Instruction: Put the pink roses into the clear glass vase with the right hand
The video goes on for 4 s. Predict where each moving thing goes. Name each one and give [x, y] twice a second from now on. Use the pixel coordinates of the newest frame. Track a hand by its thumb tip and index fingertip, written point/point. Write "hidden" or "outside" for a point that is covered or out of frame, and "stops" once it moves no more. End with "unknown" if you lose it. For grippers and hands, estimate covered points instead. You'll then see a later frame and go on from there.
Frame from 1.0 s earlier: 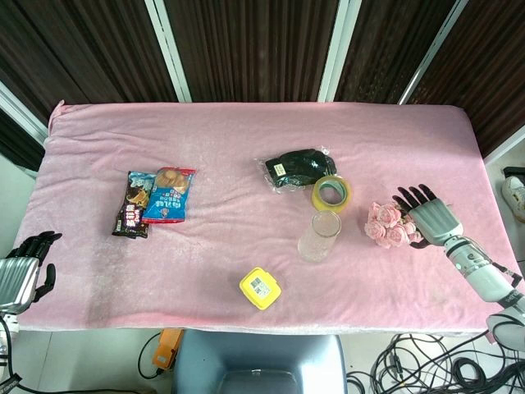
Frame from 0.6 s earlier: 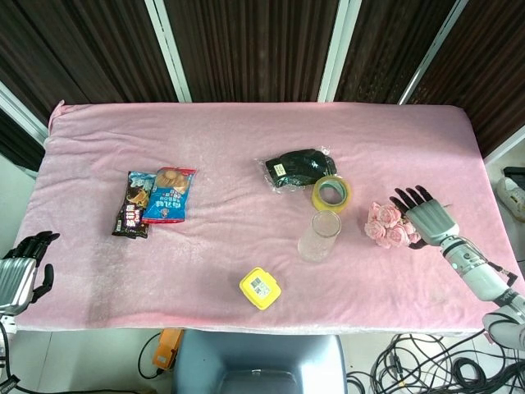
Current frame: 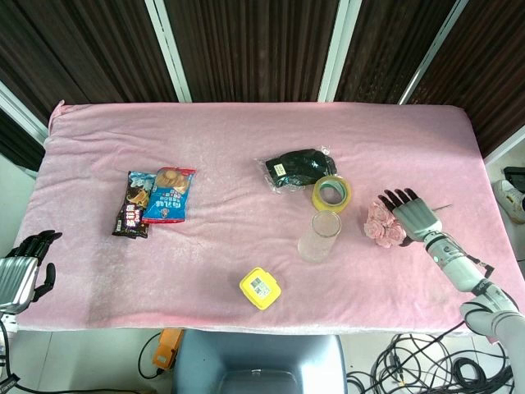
pink rose bouquet: [395, 224] [405, 230] [416, 205] [408, 222] [394, 225] [378, 212] [365, 201] [352, 203] [330, 199]
right robot hand: [400, 245]/[380, 196] [410, 236]/[402, 216] [424, 207]/[417, 183] [390, 213]/[384, 198] [364, 218]/[359, 205] [348, 218]/[343, 202] [340, 213]/[335, 195] [331, 215]/[323, 190] [340, 223]/[342, 158]

